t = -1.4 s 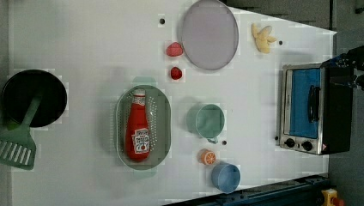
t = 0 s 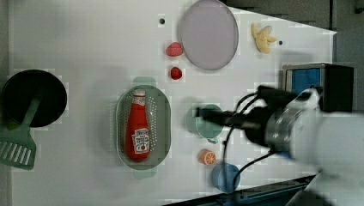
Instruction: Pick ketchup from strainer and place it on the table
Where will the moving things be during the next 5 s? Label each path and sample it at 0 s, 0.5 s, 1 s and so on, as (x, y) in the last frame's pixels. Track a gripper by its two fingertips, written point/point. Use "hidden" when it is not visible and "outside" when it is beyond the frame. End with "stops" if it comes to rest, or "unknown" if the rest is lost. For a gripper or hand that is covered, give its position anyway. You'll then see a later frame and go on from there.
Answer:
red ketchup bottle: (138, 129) (138, 129) (138, 129) (138, 128) (139, 128) (146, 129) (160, 112) (201, 85) (246, 72) (284, 70) (267, 84)
black robot gripper: (196, 114)/(194, 111) (154, 143)/(152, 137) (136, 148)/(135, 141) (130, 144)/(130, 140) (130, 142)/(132, 138) (136, 145)/(138, 140) (147, 127)/(152, 123) (187, 96)/(196, 89) (233, 80)/(244, 71) (272, 76)/(284, 68) (260, 86)/(270, 79)

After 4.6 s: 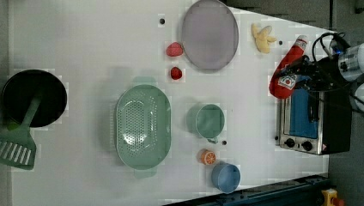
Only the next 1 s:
red ketchup bottle: (288, 70) (264, 85) (241, 101)
black robot gripper: (276, 76)/(289, 67) (258, 88)/(268, 80) (240, 100)/(246, 94)

